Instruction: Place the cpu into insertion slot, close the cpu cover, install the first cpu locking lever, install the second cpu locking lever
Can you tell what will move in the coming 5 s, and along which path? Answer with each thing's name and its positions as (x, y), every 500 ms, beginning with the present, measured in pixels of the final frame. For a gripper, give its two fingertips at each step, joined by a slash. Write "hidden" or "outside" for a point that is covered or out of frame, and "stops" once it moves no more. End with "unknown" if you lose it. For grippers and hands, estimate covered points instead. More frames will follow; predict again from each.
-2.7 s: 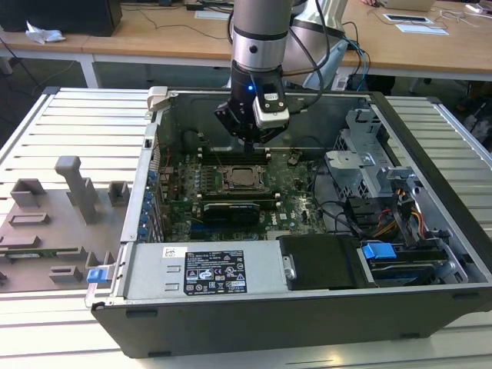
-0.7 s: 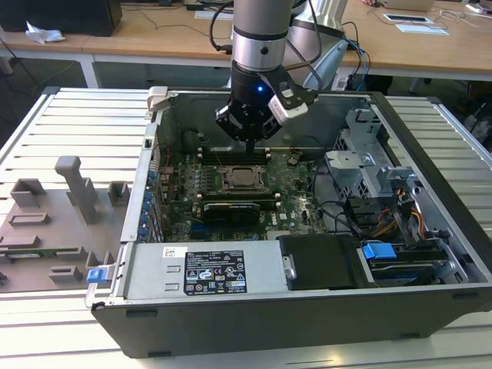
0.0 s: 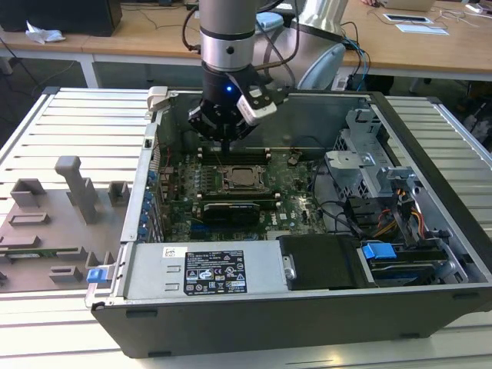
first metal cpu locking lever: (217, 157) (217, 157) (217, 157) (217, 157) (218, 157) (220, 156) (226, 157) (233, 158) (238, 159) stops
gripper: (226, 156)/(225, 156) (213, 156)/(213, 156) (208, 155)/(207, 155) (205, 152)/(204, 152) (205, 150)/(204, 150) (211, 150)/(210, 150) (219, 149)/(219, 149) (220, 148)/(219, 148) (222, 151)/(222, 151) (225, 154)/(225, 154) (232, 156)/(231, 156)

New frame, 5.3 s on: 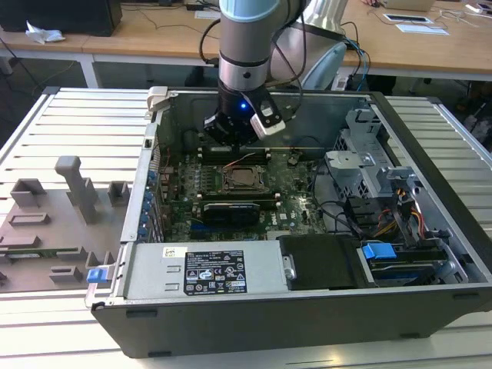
gripper: (235, 157)/(234, 157) (240, 158)/(240, 158) (244, 160)/(243, 160) (246, 161)/(246, 161) (249, 163)/(249, 163) stops

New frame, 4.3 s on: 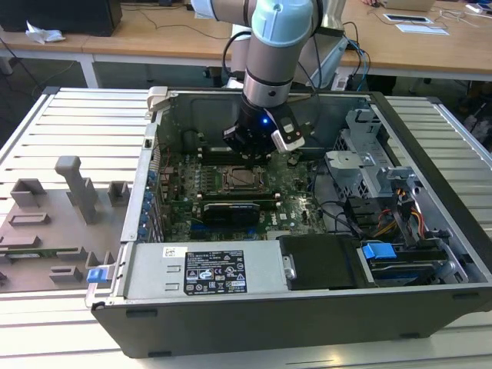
gripper: (250, 165)/(249, 165) (250, 162)/(250, 162) (250, 166)/(250, 166) (250, 175)/(250, 175) (251, 173)/(250, 173) (252, 165)/(251, 165) (253, 155)/(252, 155) (254, 148)/(253, 148) stops

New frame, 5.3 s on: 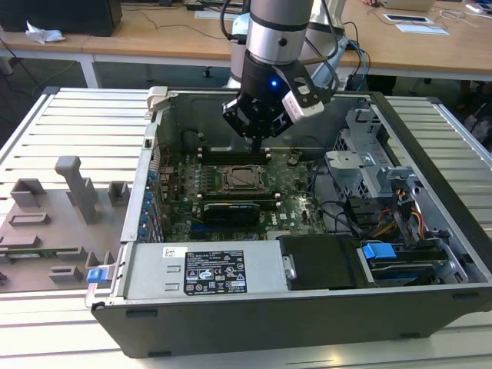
gripper: (254, 152)/(254, 152) (256, 163)/(255, 163) (255, 167)/(255, 167) (255, 167)/(255, 167) (254, 174)/(254, 174) (250, 180)/(249, 180) (239, 183)/(239, 183) (230, 189)/(230, 189) (224, 191)/(224, 192) stops

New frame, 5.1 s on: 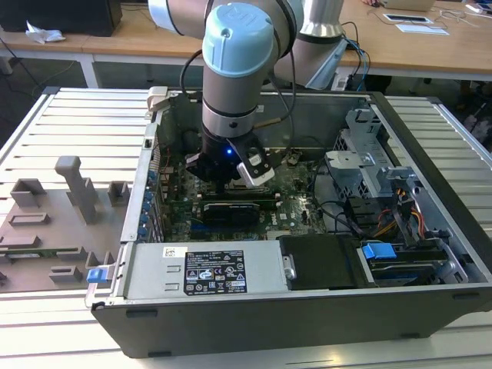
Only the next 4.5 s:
gripper: (220, 190)/(220, 190) (220, 190)/(220, 190) (220, 190)/(220, 190) (220, 191)/(220, 191) (221, 188)/(221, 188) (234, 186)/(234, 186) (248, 186)/(248, 186) (253, 186)/(253, 186) stops

